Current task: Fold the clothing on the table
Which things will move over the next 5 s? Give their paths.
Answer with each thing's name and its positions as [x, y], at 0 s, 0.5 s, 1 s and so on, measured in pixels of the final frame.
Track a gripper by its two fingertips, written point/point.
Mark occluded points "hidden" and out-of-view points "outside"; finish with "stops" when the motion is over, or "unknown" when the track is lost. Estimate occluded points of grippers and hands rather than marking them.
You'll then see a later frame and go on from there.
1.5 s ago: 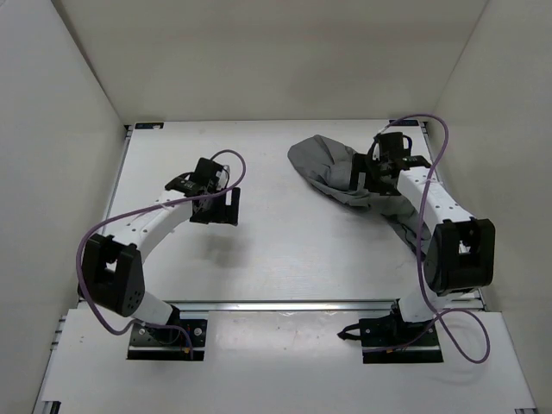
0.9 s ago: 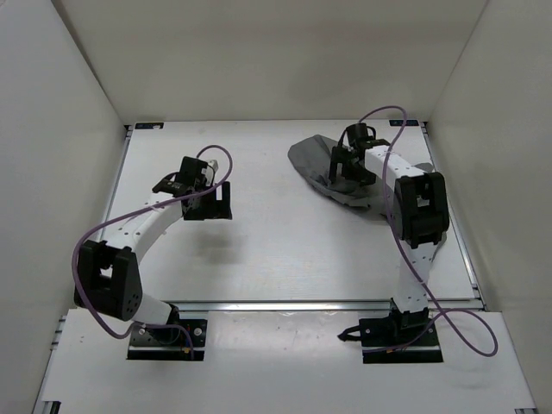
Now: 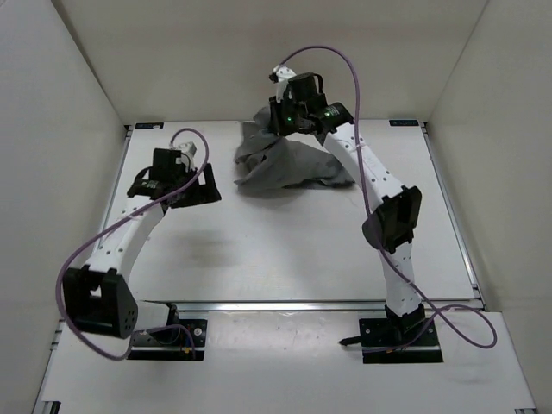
grey pleated skirt: [286, 161] [306, 199] [325, 236] [317, 232] [308, 227] [304, 224] [302, 225] [300, 225] [292, 226] [288, 216] [274, 217]
robot's left gripper: [194, 202]/[221, 198] [181, 173]/[210, 169] [222, 207]/[245, 206] [251, 211]/[271, 213] [254, 206]/[277, 201] [244, 216]/[266, 207] [250, 217]/[255, 214] [252, 214]/[252, 214] [246, 214]/[247, 214] [237, 211]/[238, 211] [221, 206]/[234, 204]
robot's right gripper: [272, 127]/[272, 126] [354, 168]/[355, 168] [317, 178]/[318, 178] [310, 185]/[324, 186] [331, 195]/[352, 196] [308, 177]/[328, 172] [288, 190]/[308, 180] [277, 188]/[296, 176] [277, 187]/[287, 180] [310, 163]/[310, 163] [350, 173]/[371, 175]

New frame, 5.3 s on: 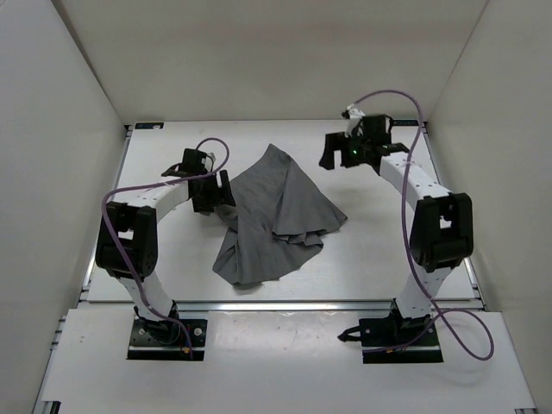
grey pleated skirt: [274, 217] [275, 217] [275, 217] [276, 212] [279, 209] [280, 244] [287, 203] [295, 158] [295, 231] [299, 128] [298, 199]
robot's left gripper: [213, 209]/[235, 203] [209, 207]/[229, 198] [211, 204]/[230, 194] [222, 199]/[227, 196] [231, 174]/[231, 174] [236, 202]/[237, 202] [249, 125]/[250, 125] [239, 164]/[240, 165] [243, 189]/[243, 190] [245, 96]/[246, 96] [241, 221]/[241, 221]
robot's right gripper: [320, 163]/[341, 159] [281, 158]/[298, 150] [271, 159]/[288, 151] [284, 152]/[285, 152] [309, 139]/[309, 139] [327, 186]/[327, 186] [338, 106]/[338, 106] [351, 173]/[351, 173] [344, 185]/[344, 185] [349, 85]/[349, 85] [342, 217]/[342, 217]

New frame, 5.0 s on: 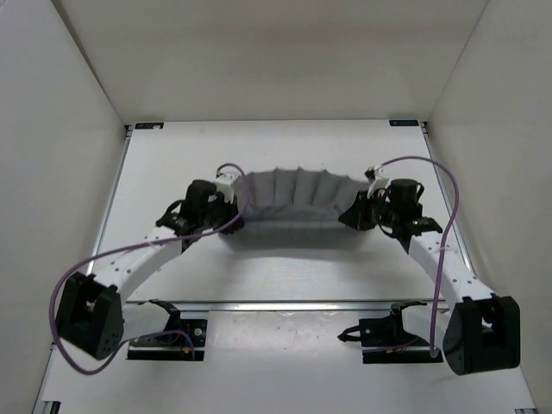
grey pleated skirt: [298, 202] [299, 226] [301, 242] [301, 247] [300, 247] [300, 247] [299, 239] [297, 217] [295, 205] [293, 204] [290, 199]
robot's left gripper: [241, 221]/[241, 221] [239, 216]/[240, 216] [244, 221]/[245, 221] [221, 224]/[246, 223] [222, 188]/[247, 188] [262, 235]/[262, 235] [267, 246]/[267, 246] [279, 219]/[280, 219] [261, 202]/[277, 201] [233, 210]/[249, 208] [239, 209]/[254, 207]
robot's right gripper: [342, 217]/[342, 217] [334, 208]/[334, 208] [338, 227]/[338, 227] [340, 232]/[355, 235] [347, 209]/[372, 212] [357, 257]/[357, 257] [352, 258]/[352, 258] [353, 203]/[353, 203] [360, 192]/[380, 201] [351, 212]/[371, 220] [342, 199]/[361, 204]

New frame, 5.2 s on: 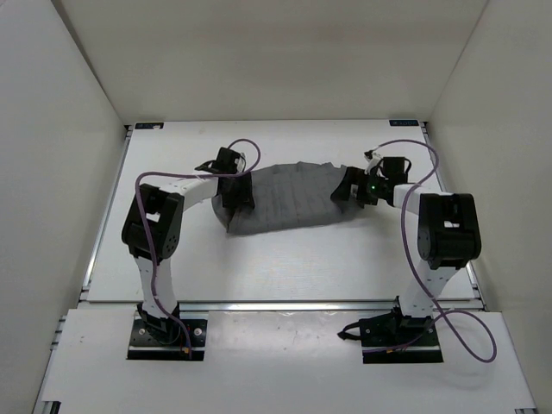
grey pleated skirt: [289, 198] [292, 194] [311, 197] [308, 204] [304, 210] [302, 214] [299, 215] [297, 215] [297, 212] stops
robot's left gripper: [240, 206]/[255, 204] [255, 201]/[263, 201] [300, 209]/[304, 208] [308, 216]/[311, 215] [288, 221]/[293, 218] [259, 219]/[264, 216] [267, 231]/[272, 229] [255, 220]/[260, 217] [250, 193]/[253, 191] [275, 195]/[280, 194] [240, 203]/[246, 201]
robot's right gripper: [331, 196]/[349, 199] [336, 196]/[336, 196] [323, 176]/[323, 175] [305, 207]/[305, 207] [312, 202]/[312, 202] [307, 201]/[307, 201] [281, 212]/[291, 208] [283, 182]/[298, 178] [308, 205]/[309, 205] [294, 184]/[296, 183] [265, 201]/[268, 200]

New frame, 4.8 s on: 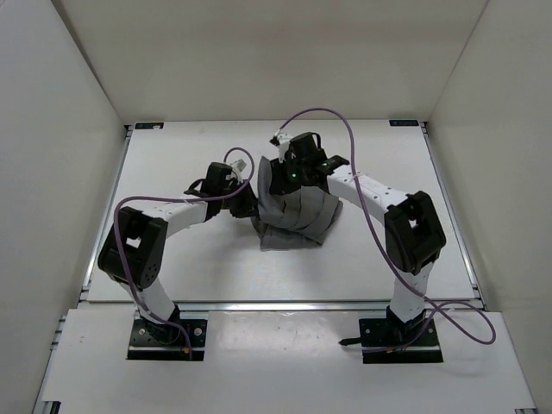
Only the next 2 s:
robot's left gripper: [262, 212]/[266, 211] [250, 191]/[254, 190] [277, 229]/[277, 229] [264, 213]/[280, 211] [213, 200]/[239, 197]
robot's right gripper: [271, 191]/[273, 190] [285, 185]/[286, 185] [315, 223]/[315, 223] [314, 194]/[324, 194] [337, 193]/[353, 193]

